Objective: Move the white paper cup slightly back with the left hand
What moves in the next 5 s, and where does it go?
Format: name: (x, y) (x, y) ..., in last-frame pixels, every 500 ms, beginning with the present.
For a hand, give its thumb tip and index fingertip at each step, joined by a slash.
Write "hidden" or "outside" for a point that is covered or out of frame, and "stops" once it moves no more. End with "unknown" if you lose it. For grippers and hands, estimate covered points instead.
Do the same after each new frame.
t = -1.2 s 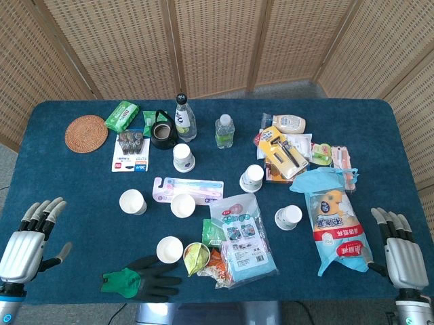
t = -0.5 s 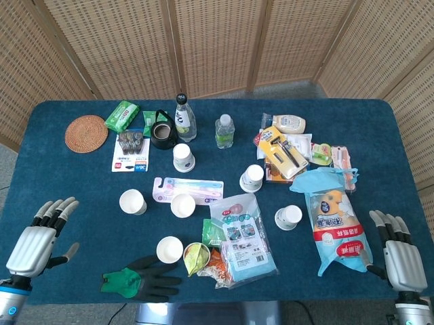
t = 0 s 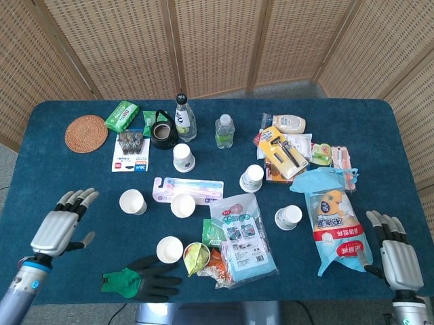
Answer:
white paper cup: (133, 202) (133, 202) (133, 202) (132, 202) (122, 201) (128, 202) (140, 202) (144, 202) (144, 202) (145, 201) (136, 195)
left hand: (93, 233)/(98, 193) (117, 223)/(123, 185) (132, 215)/(138, 180) (136, 212)/(142, 185) (124, 212)/(135, 188) (130, 212)/(145, 189) (138, 210)/(156, 182) (131, 211)/(145, 179) (128, 213)/(140, 180) (135, 210)/(145, 185) (127, 203)/(137, 181)
right hand: (359, 251)/(368, 212) (365, 253)/(375, 214) (369, 255)/(379, 216) (371, 257)/(381, 218) (370, 257)/(381, 219) (373, 260)/(384, 222) (374, 262)/(386, 223) (370, 261)/(382, 222) stops

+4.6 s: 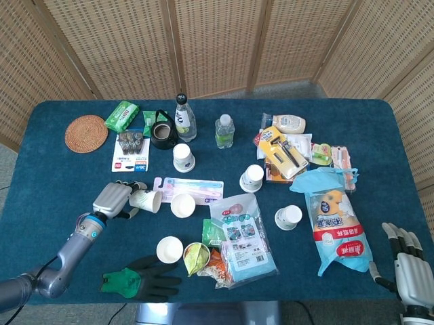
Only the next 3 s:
white paper cup: (146, 200) (133, 193) hidden hidden (125, 187) stops
left hand: (137, 209)/(146, 187) (123, 200)/(134, 178) (121, 197)/(137, 182) (122, 195)/(141, 177) (120, 194)/(136, 160) (87, 212)/(90, 173) (53, 244)/(50, 202)

